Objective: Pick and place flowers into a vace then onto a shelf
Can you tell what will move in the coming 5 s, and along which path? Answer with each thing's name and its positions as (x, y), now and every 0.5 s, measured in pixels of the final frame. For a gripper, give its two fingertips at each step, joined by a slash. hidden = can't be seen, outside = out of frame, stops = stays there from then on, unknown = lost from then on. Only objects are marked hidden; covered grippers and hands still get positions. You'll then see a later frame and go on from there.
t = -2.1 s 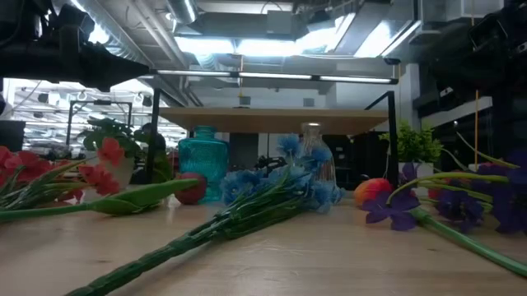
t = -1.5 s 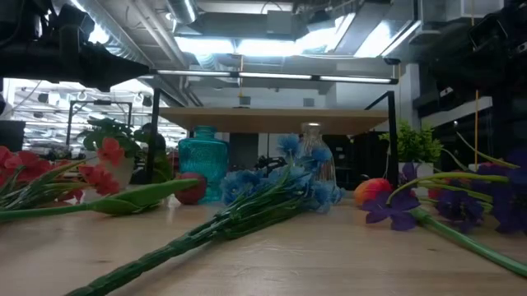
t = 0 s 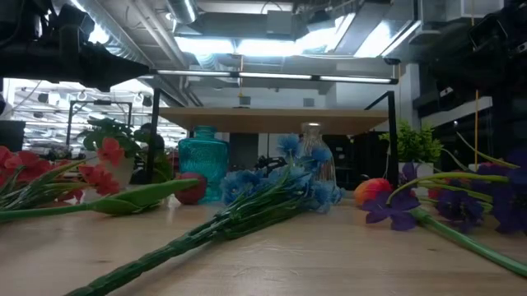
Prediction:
robot's left gripper: (148, 71)/(148, 71) (148, 71)/(148, 71) (148, 71)/(148, 71) (148, 71)/(148, 71) (148, 71)/(148, 71) (148, 71)/(148, 71) (142, 61)/(142, 60) (145, 70)/(145, 70) (160, 56)/(160, 56) (169, 45)/(169, 45) (183, 61)/(183, 61)
robot's right gripper: (428, 68)/(426, 70) (428, 68)/(426, 70) (428, 68)/(426, 70) (427, 67)/(425, 69) (426, 52)/(424, 53) (426, 52)/(424, 53) (421, 62)/(419, 63) (418, 73)/(418, 74) (409, 49)/(409, 49) (398, 51)/(398, 51) (379, 38)/(379, 38)

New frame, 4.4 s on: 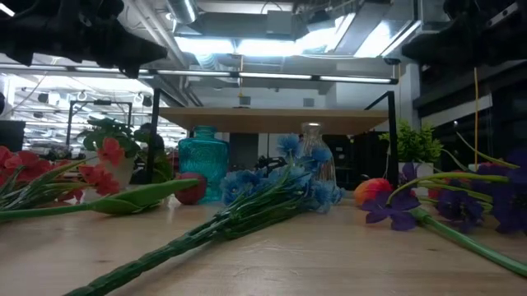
robot's left gripper: (167, 51)/(167, 51) (179, 56)/(179, 56) (193, 51)/(193, 50) (193, 53)/(192, 53) (192, 55)/(192, 55) stops
robot's right gripper: (400, 50)/(400, 51) (384, 36)/(384, 36) (379, 36)/(379, 36) (404, 45)/(404, 45) (446, 32)/(446, 32) outside outside outside outside outside outside

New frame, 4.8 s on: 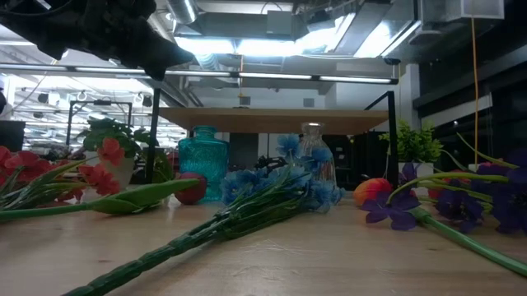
purple flower bunch: (478, 196) (478, 196) (478, 196) (479, 196) (480, 195) (480, 187) (479, 147) (468, 67) (435, 18) (436, 18) (407, 25)
robot's right gripper: outside outside outside outside outside outside outside outside (476, 34)/(475, 34) (420, 11)/(419, 12) (385, 5)/(384, 6)

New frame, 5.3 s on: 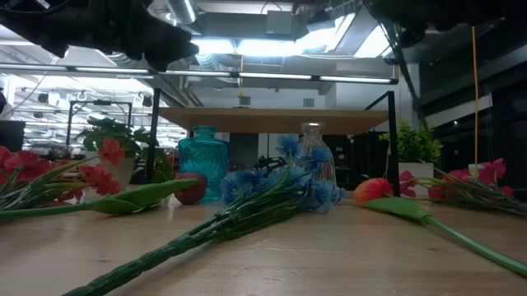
purple flower bunch: (389, 29) (360, 26) (332, 23) (302, 21) (273, 21) (273, 21) (273, 22) (273, 22) (272, 22) (268, 21) (248, 17)
robot's left gripper: (199, 47)/(191, 37) (204, 45)/(199, 34) (237, 48)/(236, 38) (249, 29)/(248, 16) (250, 27)/(248, 12) (270, 27)/(269, 13) (278, 24)/(277, 9) (278, 20)/(277, 11) (278, 18)/(278, 17) (275, 14)/(275, 13) (254, 5)/(254, 5)
robot's right gripper: (370, 9)/(370, 9) (347, 10)/(347, 10) (321, 3)/(321, 3) outside outside outside (265, 2)/(265, 3) outside outside outside/(264, 6) outside/(277, 3)

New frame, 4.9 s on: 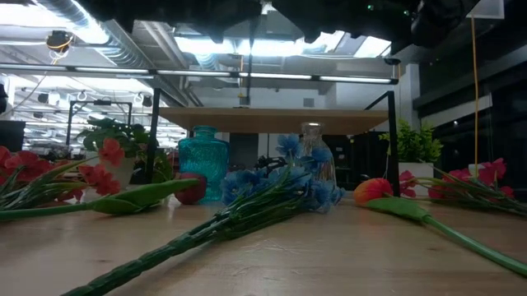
purple flower bunch: (253, 18) (229, 14) (206, 10) (208, 13) (209, 21) (202, 29) (203, 33) (208, 43) (201, 46) (194, 49) (187, 51)
robot's left gripper: (259, 8)/(259, 8) outside outside (216, 1)/(216, 1) (214, 23)/(214, 23) (206, 47)/(206, 46) (208, 56)/(208, 55) (212, 76)/(212, 76) (213, 80)/(213, 77) (210, 92)/(211, 87) (199, 88)/(199, 84)
robot's right gripper: outside/(271, 4) (310, 6)/(309, 8) (333, 45)/(332, 45) (333, 47)/(333, 47) (335, 47)/(335, 47) (339, 40)/(338, 40) (338, 41)/(338, 41) (338, 42)/(338, 42) stops

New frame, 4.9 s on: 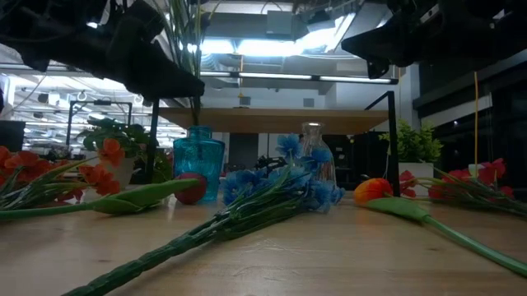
purple flower bunch: (188, 51) (183, 51) (178, 52) (175, 52) stops
robot's left gripper: (202, 91)/(202, 86) (180, 81)/(178, 75) (161, 79)/(156, 73) (148, 58)/(141, 51) (131, 33)/(122, 23) outside outside outside outside (147, 22)/outside (165, 76)/(166, 63)
robot's right gripper: (340, 45)/(340, 45) (341, 46)/(341, 46) (341, 46)/(341, 46) (341, 46)/(341, 47) (341, 47)/(341, 47) (342, 51)/(342, 51) (342, 51)/(342, 51) (342, 51)/(342, 51) (342, 51)/(342, 51) (344, 61)/(344, 61) (346, 67)/(345, 67)

